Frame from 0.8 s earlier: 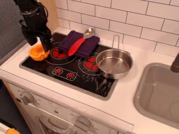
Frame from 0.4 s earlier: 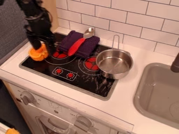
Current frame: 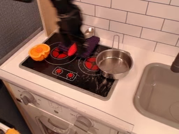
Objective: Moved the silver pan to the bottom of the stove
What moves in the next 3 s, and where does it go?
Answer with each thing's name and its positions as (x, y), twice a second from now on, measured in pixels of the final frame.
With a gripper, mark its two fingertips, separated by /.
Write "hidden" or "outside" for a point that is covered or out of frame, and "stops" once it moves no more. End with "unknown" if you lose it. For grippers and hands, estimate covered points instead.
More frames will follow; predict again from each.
silver pan: (114, 63) (114, 63) (114, 63) (115, 64) (115, 64) (98, 65) (70, 67)
black robot gripper: (67, 46)/(81, 54) (99, 51)/(111, 62) (119, 58)/(129, 69) (121, 66)/(130, 72) (124, 75)/(132, 75) (111, 78)/(118, 78) (89, 79)/(93, 81)

